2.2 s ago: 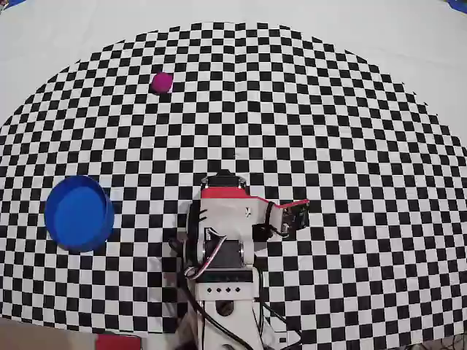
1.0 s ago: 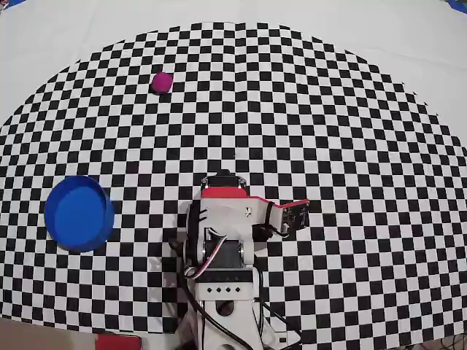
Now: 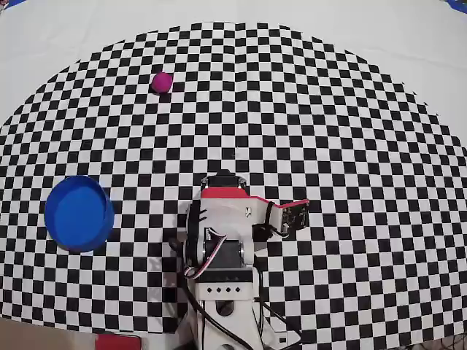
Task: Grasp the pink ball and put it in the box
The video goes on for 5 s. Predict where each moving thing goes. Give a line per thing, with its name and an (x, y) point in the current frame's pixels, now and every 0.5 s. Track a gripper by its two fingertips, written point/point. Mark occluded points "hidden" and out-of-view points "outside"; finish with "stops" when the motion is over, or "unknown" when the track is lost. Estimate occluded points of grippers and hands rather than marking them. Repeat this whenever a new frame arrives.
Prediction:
gripper: (230, 153)/(230, 153) (230, 153)/(230, 153) (230, 153)/(230, 153) (230, 153)/(230, 153) (230, 130)/(230, 130) (228, 98)/(228, 98) (232, 90)/(232, 90) (236, 87)/(236, 87) (237, 85)/(237, 85) (238, 85)/(223, 85) (237, 83)/(199, 84)

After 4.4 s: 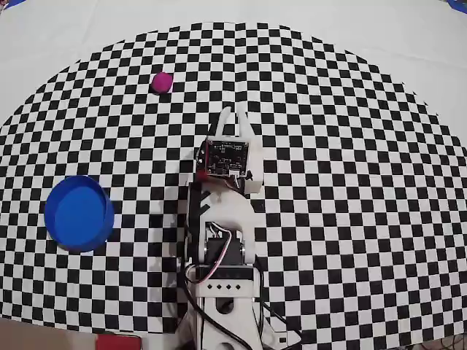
gripper: (237, 86)/(237, 86) (237, 84)/(199, 85) (236, 84)/(198, 85) (214, 86)/(177, 91) (202, 90)/(166, 96) (194, 92)/(159, 99) (183, 95)/(148, 104) (176, 97)/(141, 108) (171, 98)/(137, 109) stops

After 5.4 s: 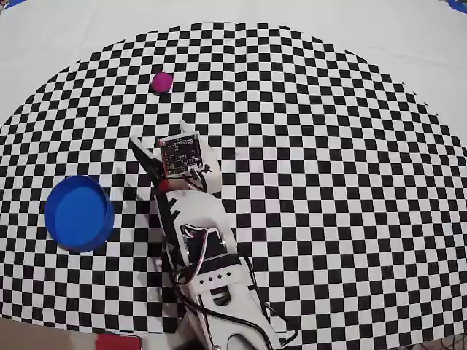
gripper: (174, 101)/(141, 112) (177, 103)/(144, 113) (176, 98)/(143, 108) (175, 92)/(143, 102) (179, 91)/(147, 100) (179, 89)/(148, 98) (178, 84)/(147, 93) (178, 88)/(148, 96) (177, 84)/(147, 92) (176, 80)/(147, 88) (176, 79)/(147, 87)

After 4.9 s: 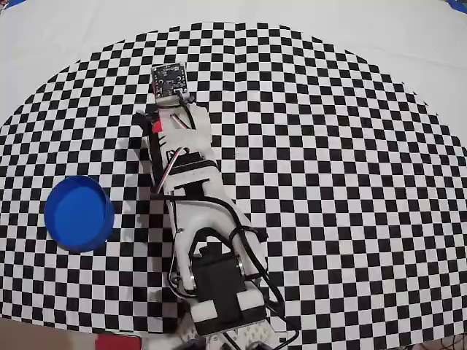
gripper: (175, 76)/(146, 85) (175, 74)/(146, 82) (174, 70)/(146, 77) (173, 68)/(146, 75) (176, 66)/(149, 74) (176, 62)/(148, 69) (177, 60)/(150, 67) (178, 57)/(151, 63) (178, 54)/(152, 61) (177, 52)/(152, 58) (177, 49)/(151, 55)

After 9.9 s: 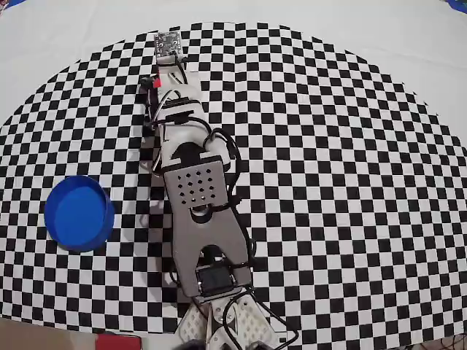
gripper: (177, 49)/(152, 55) (177, 49)/(152, 55) (177, 51)/(156, 56) (178, 51)/(166, 54) (178, 51)/(166, 54) (178, 51)/(166, 54) (175, 38)/(163, 41) (174, 33)/(161, 36) (175, 33)/(161, 37) (175, 36)/(161, 39) (176, 47)/(161, 51)

